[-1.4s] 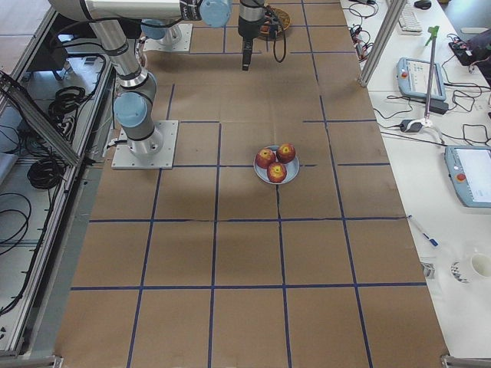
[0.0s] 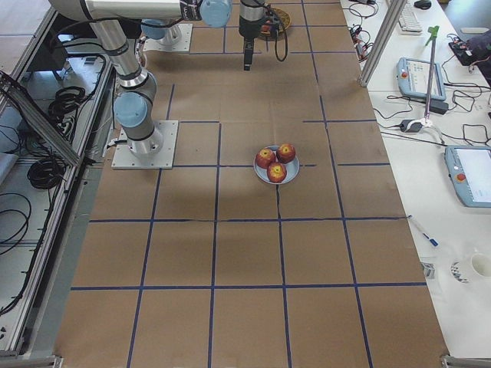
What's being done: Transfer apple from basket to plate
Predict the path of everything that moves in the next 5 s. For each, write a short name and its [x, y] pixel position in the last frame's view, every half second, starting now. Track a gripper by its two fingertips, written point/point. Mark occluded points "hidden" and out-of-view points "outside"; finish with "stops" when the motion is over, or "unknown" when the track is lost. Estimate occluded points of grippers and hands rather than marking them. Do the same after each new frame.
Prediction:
red-yellow apple: hidden hidden hidden hidden hidden hidden hidden hidden hidden [269, 28] [274, 43]
right gripper: outside outside outside [268, 18]/[268, 12] [267, 25]/[267, 18] [267, 24]/[267, 17] [267, 23]/[267, 16] [268, 22]/[268, 16] [269, 26]/[269, 19] [271, 30]/[271, 24] [277, 47]/[276, 40]

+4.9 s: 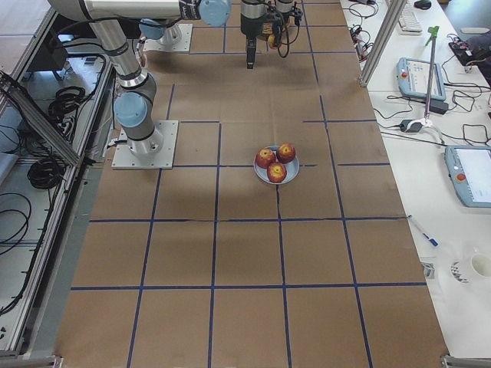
red-yellow apple: [274, 41] [273, 54] [271, 68] [270, 80] stops
left gripper: [250, 68]/[250, 61] [251, 68]/[251, 62] [251, 69]/[251, 62] [252, 69]/[252, 62] [252, 70]/[252, 63] [257, 70]/[257, 63] [264, 70]/[264, 63] [268, 68]/[268, 62] [271, 64]/[271, 57] [273, 64]/[273, 57] [273, 74]/[273, 66]
right gripper: [277, 44]/[276, 38] [275, 58]/[275, 51] [273, 72]/[273, 65] [272, 84]/[272, 77] [272, 85]/[272, 77] [272, 66]/[272, 58] [272, 37]/[272, 30] [267, 21]/[267, 15] outside outside outside

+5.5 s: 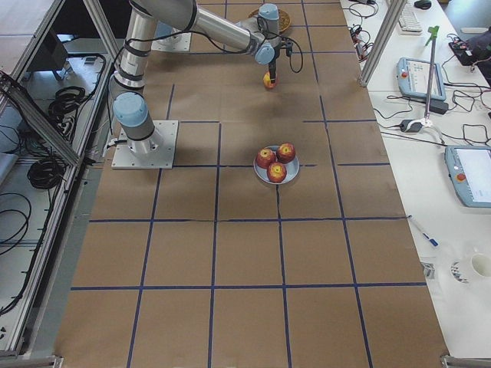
red-yellow apple: [270, 80] [271, 79] [276, 71] [280, 66] [279, 90] [277, 114] [278, 129] [279, 142] [279, 151] stops
left gripper: [273, 83]/[272, 75] [274, 83]/[273, 76] [279, 74]/[278, 67] [284, 70]/[283, 63] [284, 94]/[283, 86] [285, 117]/[283, 109] [285, 133]/[284, 124] [286, 146]/[285, 137] [287, 154]/[285, 145] [283, 141]/[282, 132] [276, 118]/[276, 110]

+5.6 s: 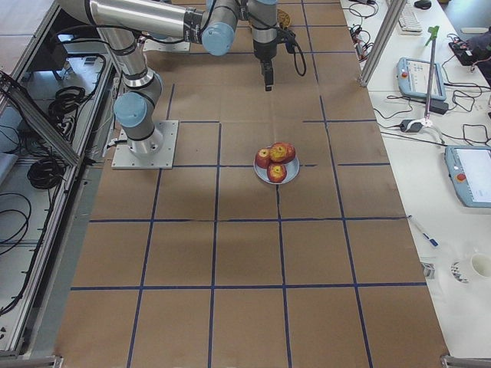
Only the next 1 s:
left gripper: [269, 90]/[269, 83] [253, 71]/[253, 64] [249, 68]/[249, 61]

